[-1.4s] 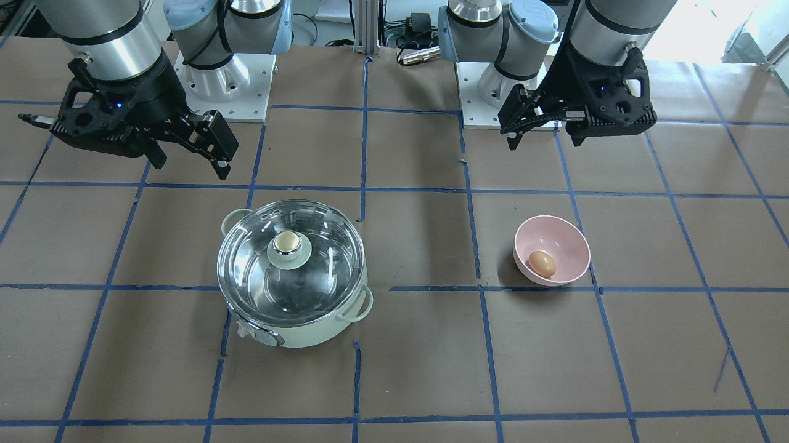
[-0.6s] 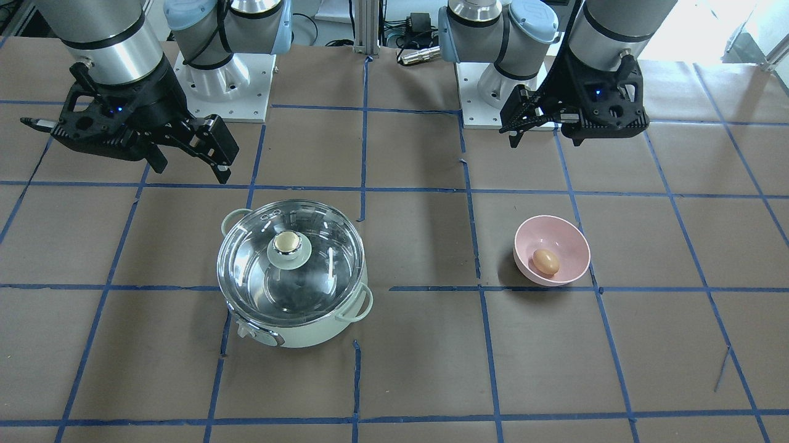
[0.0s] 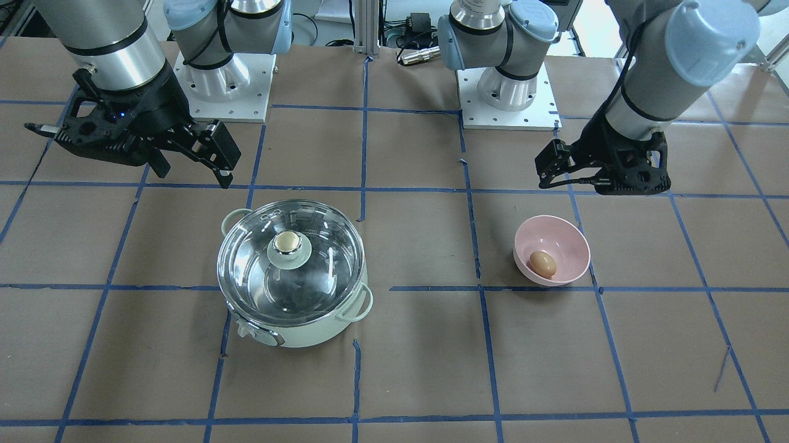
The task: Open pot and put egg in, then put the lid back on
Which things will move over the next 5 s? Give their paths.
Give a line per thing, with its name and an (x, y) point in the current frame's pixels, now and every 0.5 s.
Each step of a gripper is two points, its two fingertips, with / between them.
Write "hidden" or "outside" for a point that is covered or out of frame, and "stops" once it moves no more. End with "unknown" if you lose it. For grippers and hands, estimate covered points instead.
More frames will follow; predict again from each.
glass pot lid: (291, 261) (291, 261) (291, 261) (291, 261) (291, 261) (291, 261) (291, 261) (280, 265) (263, 267) (228, 261) (194, 254)
robot's left gripper: (593, 182)/(543, 183) (592, 219)/(545, 222) (579, 242)/(537, 250) (574, 244)/(538, 257) (570, 243)/(537, 259) (572, 247)/(538, 263) (566, 249)/(533, 266) stops
robot's right gripper: (230, 187)/(172, 178) (249, 220)/(193, 211) (295, 238)/(241, 229) (306, 244)/(254, 235) (309, 250)/(257, 241) (314, 251)/(265, 243) (314, 252)/(273, 245) (307, 254)/(279, 250) (278, 261)/(247, 256) (215, 255)/(182, 248) (192, 235)/(157, 227)

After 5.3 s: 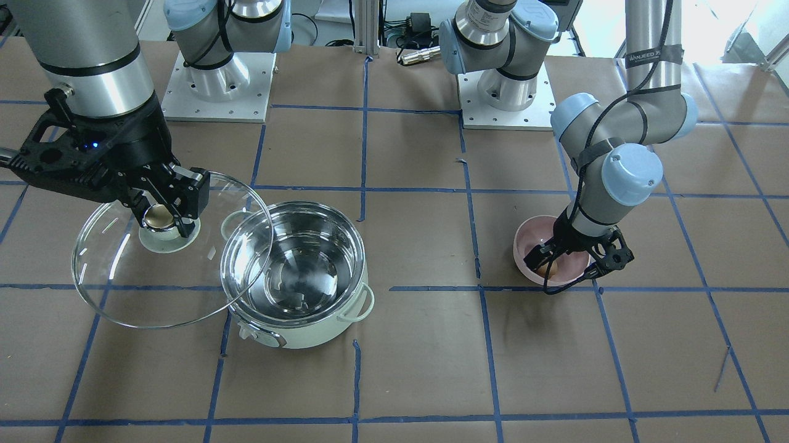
glass pot lid: (174, 251) (162, 252) (150, 252) (144, 252) (147, 252) (147, 253) (148, 253) (138, 253) (124, 253) (110, 253) (109, 253)
brown egg: (542, 263) (544, 264) (546, 264) (549, 265) (553, 267) (557, 267) (561, 267) (509, 266) (436, 263) (362, 261) (337, 272)
robot's left gripper: (563, 252)/(531, 269) (561, 252)/(530, 268) (559, 253)/(531, 268) (555, 256)/(533, 267) (552, 259)/(536, 267) (555, 260)/(538, 269) (566, 263)/(548, 272) (528, 260)/(505, 266) (439, 257)/(415, 261) (369, 258)/(343, 260) (336, 276)/(309, 278)
robot's right gripper: (191, 233)/(156, 226) (168, 236)/(132, 229) (161, 237)/(125, 230) (162, 238)/(126, 231) (165, 238)/(129, 231) (166, 238)/(130, 231) (166, 238)/(131, 232) (166, 238)/(131, 232) (160, 238)/(124, 233) (130, 239)/(93, 234) (124, 239)/(86, 234)

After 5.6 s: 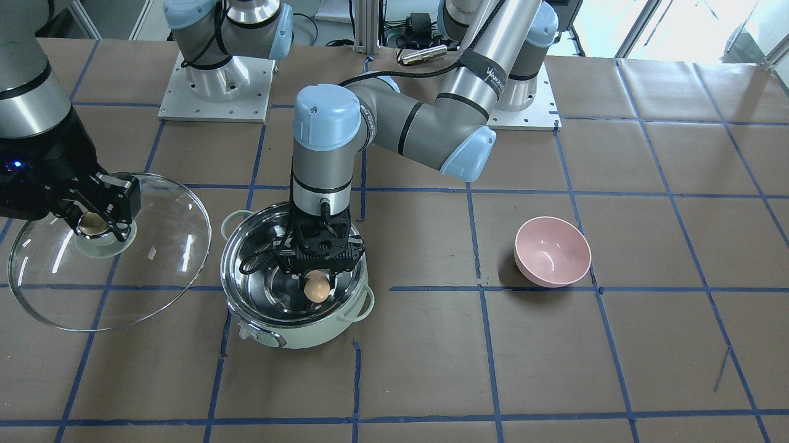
glass pot lid: (110, 252) (112, 251) (114, 251) (122, 248) (132, 244) (148, 242) (203, 248) (257, 254) (276, 251) (288, 247) (295, 247)
robot's left gripper: (329, 286)/(303, 288) (328, 288)/(302, 289) (330, 289)/(302, 290) (336, 285)/(295, 286) (383, 272)/(332, 277) (463, 233)/(408, 241) (562, 180)/(507, 188) (594, 152)/(535, 160) (592, 145)/(531, 147) (599, 143)/(538, 145) (600, 144)/(541, 146)
robot's right gripper: (128, 238)/(91, 233) (130, 238)/(93, 233) (131, 238)/(94, 233) (131, 237)/(94, 233) (142, 232)/(106, 227) (165, 228)/(130, 224) (224, 234)/(191, 230) (278, 240)/(248, 236) (299, 237)/(270, 233) (301, 235)/(274, 231) (307, 236)/(280, 233)

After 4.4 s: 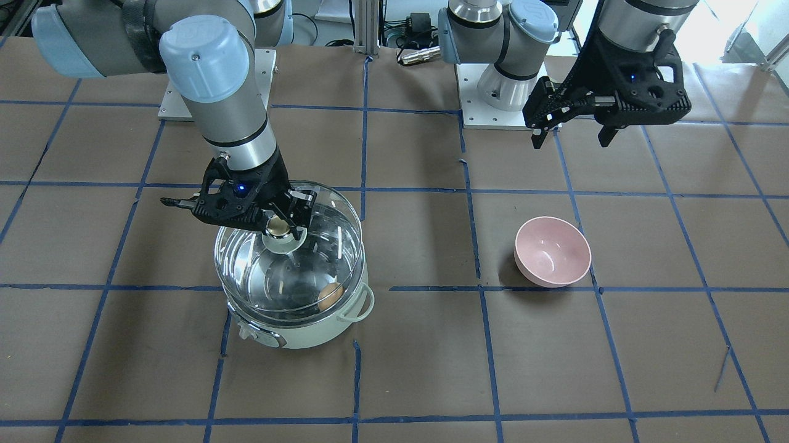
robot's right gripper: (301, 235)/(273, 231) (306, 236)/(279, 232) (307, 237)/(280, 234) (307, 240)/(280, 236) (306, 240)/(279, 237) (306, 240)/(278, 238) (305, 241)/(278, 238) (306, 242)/(276, 239) (292, 249)/(256, 245) (238, 240)/(183, 232) (224, 189)/(162, 178)

